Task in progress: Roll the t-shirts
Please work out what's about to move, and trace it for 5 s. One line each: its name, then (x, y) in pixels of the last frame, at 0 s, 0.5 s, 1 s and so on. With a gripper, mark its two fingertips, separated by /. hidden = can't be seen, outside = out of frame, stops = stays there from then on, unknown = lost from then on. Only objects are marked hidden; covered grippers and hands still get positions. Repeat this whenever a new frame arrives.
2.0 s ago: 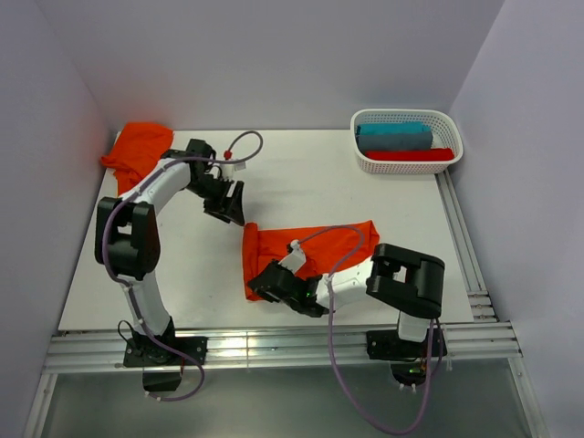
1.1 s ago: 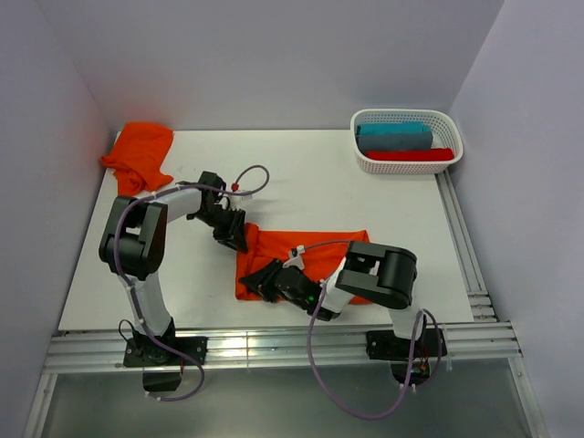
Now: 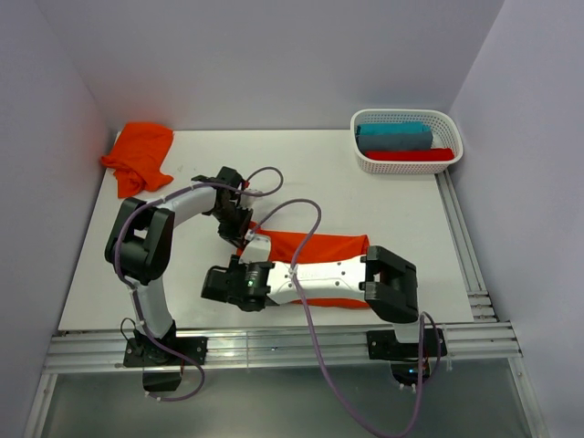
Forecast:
folded orange t-shirt: (303, 268) (302, 267) (302, 267) (301, 266) (302, 267) (303, 269) (303, 270) (298, 270) (291, 273) stops
robot's left gripper: (244, 249)/(245, 249) (244, 249)/(245, 249) (243, 248)/(244, 249) (242, 248)/(243, 248) (238, 246)/(249, 250) (242, 221)/(259, 226) (230, 249)/(244, 250) (237, 243)/(246, 243) (238, 242)/(238, 242) stops
robot's right gripper: (233, 282)/(246, 285) (238, 257)/(249, 258) (233, 256)/(244, 256) (233, 258)/(243, 258) (238, 263)/(243, 263) (239, 268)/(244, 269) (242, 268)/(245, 270) (241, 266)/(243, 268) (223, 260)/(238, 266) (225, 259)/(239, 261) (229, 258)/(242, 259)

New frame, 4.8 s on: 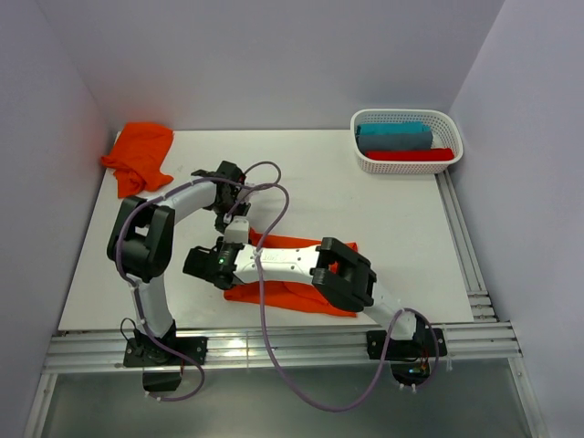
folded orange t-shirt: (292, 274) (292, 275) (295, 275) (301, 276) (306, 276) (305, 276) (306, 273) (306, 262) (307, 261) (306, 265) (307, 266)
robot's left gripper: (240, 243)/(240, 243) (240, 245)/(240, 245) (242, 246)/(242, 246) (242, 238)/(255, 241) (237, 221)/(252, 223) (241, 250)/(253, 253) (253, 247)/(255, 247) (256, 235)/(256, 235) (257, 236)/(257, 236) (252, 231)/(267, 234) (245, 228)/(258, 230)
robot's right gripper: (232, 260)/(245, 261) (226, 259)/(239, 260) (232, 264)/(242, 264) (244, 269)/(248, 269) (250, 272)/(253, 274) (249, 276)/(251, 277) (251, 271)/(253, 273) (251, 260)/(260, 265) (247, 282)/(254, 284) (248, 284)/(251, 286) (250, 287)/(251, 289)

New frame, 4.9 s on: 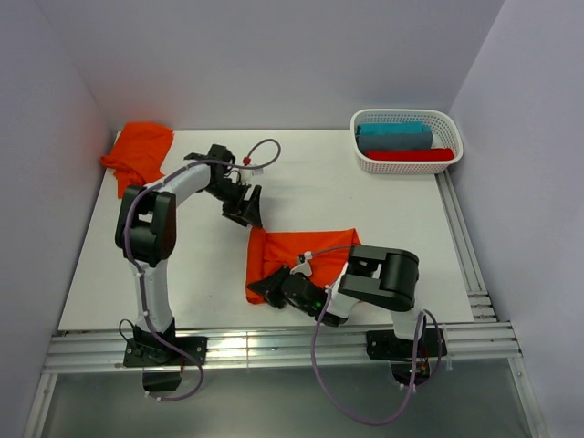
robot's left gripper: (248, 225)/(262, 227) (248, 248)/(257, 247) (256, 249)/(257, 249) (256, 248)/(256, 248) (255, 247)/(256, 247) (254, 245)/(255, 245) (255, 245)/(255, 245) (255, 244)/(255, 245) (254, 244)/(256, 245) (254, 232)/(271, 237) (253, 236)/(266, 240)
robot's right gripper: (250, 287)/(251, 289) (249, 287)/(251, 289) (244, 282)/(251, 289) (246, 282)/(263, 291) (249, 294)/(268, 299) (250, 297)/(269, 300) (247, 259)/(257, 260) (242, 266)/(259, 266) (249, 274)/(259, 273) (263, 280)/(266, 281) (268, 282)/(270, 284)

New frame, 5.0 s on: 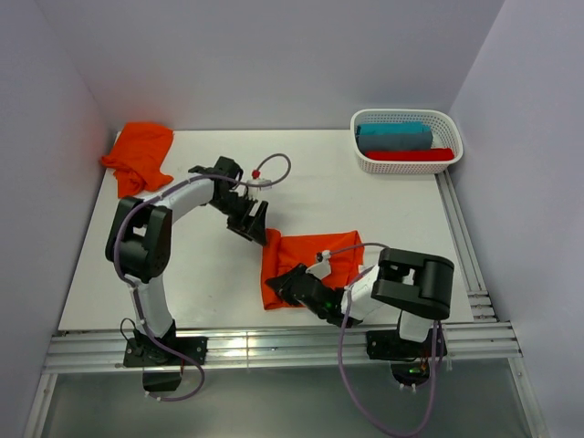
robot's left gripper: (253, 239)/(266, 243) (262, 251)/(272, 254) (269, 250)/(270, 251) (265, 246)/(266, 247) (264, 246)/(266, 246) (265, 245)/(266, 246) (263, 244)/(268, 246) (262, 223)/(281, 228) (262, 239)/(277, 243) (277, 247)/(280, 248) (277, 245)/(277, 245)
robot's right gripper: (267, 282)/(269, 284) (264, 280)/(266, 283) (257, 273)/(265, 281) (259, 284)/(278, 290) (248, 269)/(267, 271) (254, 275)/(272, 275) (266, 283)/(273, 283) (274, 283)/(277, 284) (274, 285)/(276, 287) (270, 280)/(278, 291) (290, 285)/(301, 295)

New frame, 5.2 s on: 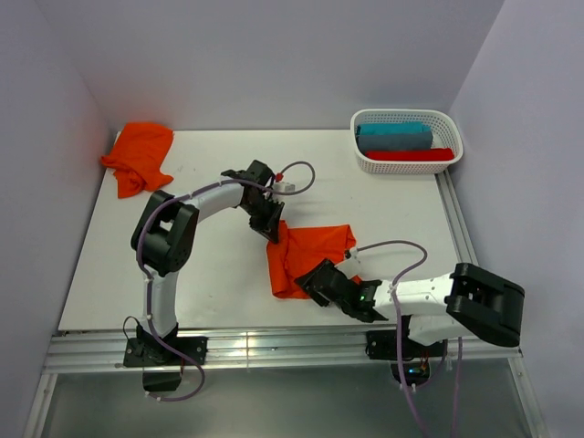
robot's left gripper: (276, 242)/(276, 242) (276, 234)/(276, 234) (275, 232)/(275, 232) (275, 232)/(275, 232) (275, 232)/(275, 232) (275, 232)/(276, 233) (275, 221)/(293, 227) (273, 228)/(288, 233) (287, 237)/(296, 239) stops
robot's right gripper: (297, 280)/(305, 287) (298, 267)/(308, 274) (280, 275)/(294, 280) (259, 251)/(274, 252) (267, 262)/(282, 262) (277, 270)/(282, 270) (285, 273)/(289, 275) (286, 273)/(288, 276) (285, 273)/(286, 276) (288, 271)/(298, 281) (303, 266)/(315, 273)

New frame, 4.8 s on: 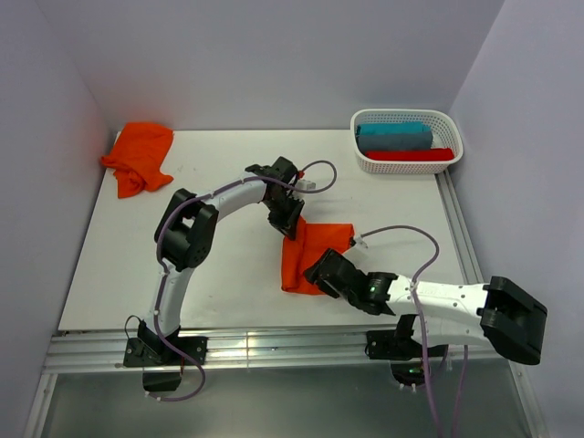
folded orange t-shirt: (319, 258) (318, 257) (314, 256) (315, 256) (316, 256) (315, 256) (304, 254) stops
robot's left gripper: (291, 238)/(292, 239) (289, 237)/(291, 238) (285, 237)/(287, 237) (285, 237)/(287, 238) (284, 237)/(288, 239) (275, 220)/(294, 227) (266, 236)/(283, 242) (274, 244)/(277, 244) stops
robot's right gripper: (305, 272)/(317, 279) (275, 240)/(290, 244) (268, 249)/(283, 251) (276, 253)/(292, 255) (283, 260)/(291, 260) (287, 261)/(293, 263) (277, 261)/(281, 264) (273, 263)/(277, 267) (270, 260)/(287, 268) (268, 256)/(288, 258) (261, 255)/(279, 254)

